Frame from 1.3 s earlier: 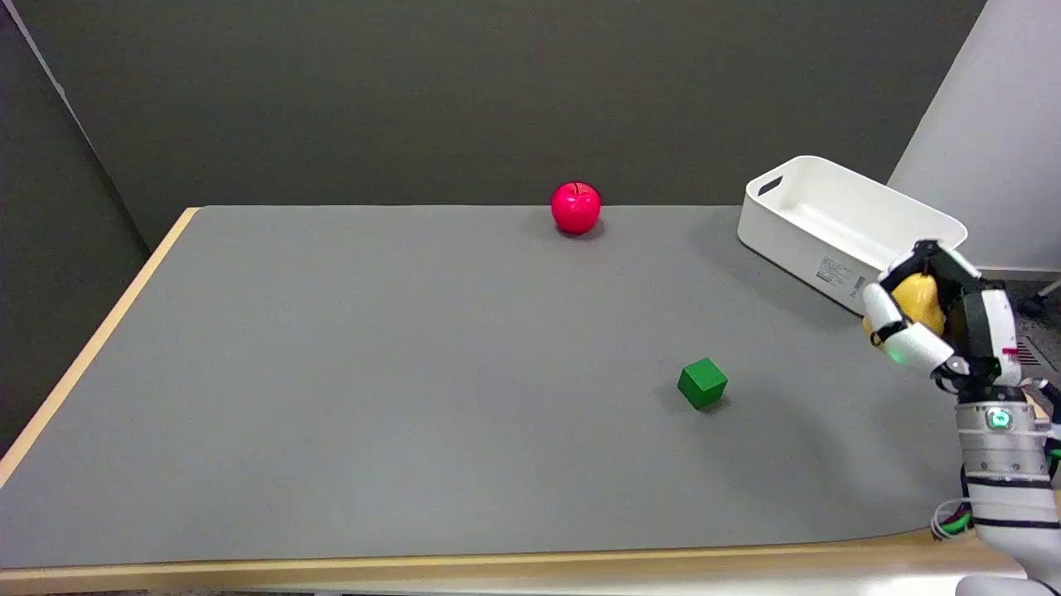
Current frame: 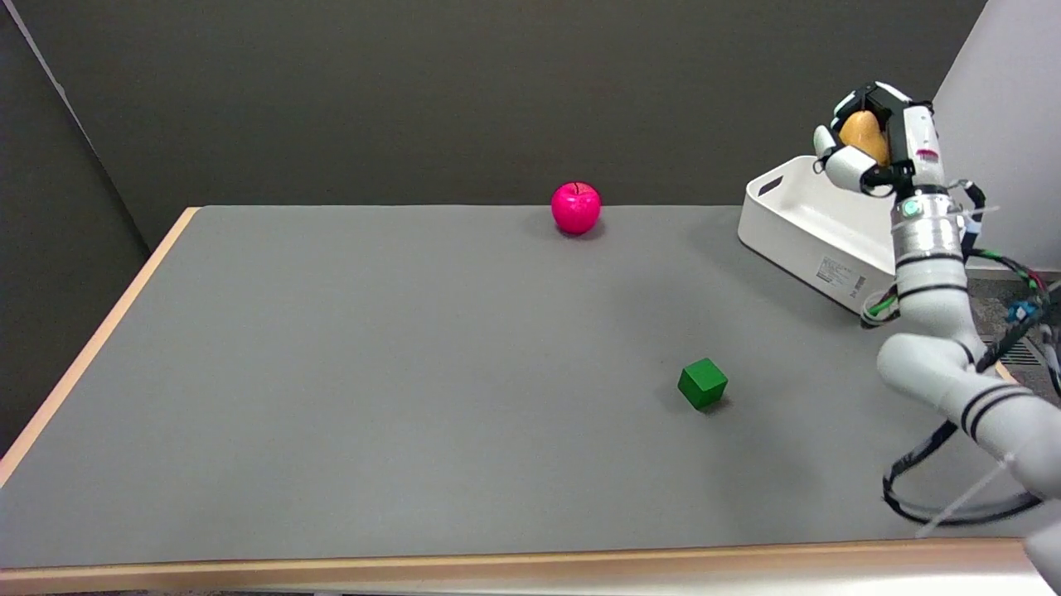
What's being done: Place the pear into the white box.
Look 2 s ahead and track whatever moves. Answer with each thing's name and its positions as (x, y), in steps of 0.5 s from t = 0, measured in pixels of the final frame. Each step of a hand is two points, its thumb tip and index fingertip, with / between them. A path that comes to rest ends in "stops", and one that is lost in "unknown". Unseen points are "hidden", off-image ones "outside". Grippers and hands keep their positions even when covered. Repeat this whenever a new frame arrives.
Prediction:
yellow pear: (864, 141) (868, 152) (873, 166) (878, 200) (889, 267)
white robot hand: (822, 132)/(836, 123) (831, 141)/(848, 126) (840, 149)/(859, 133) (846, 153)/(868, 138) (826, 129)/(884, 94)

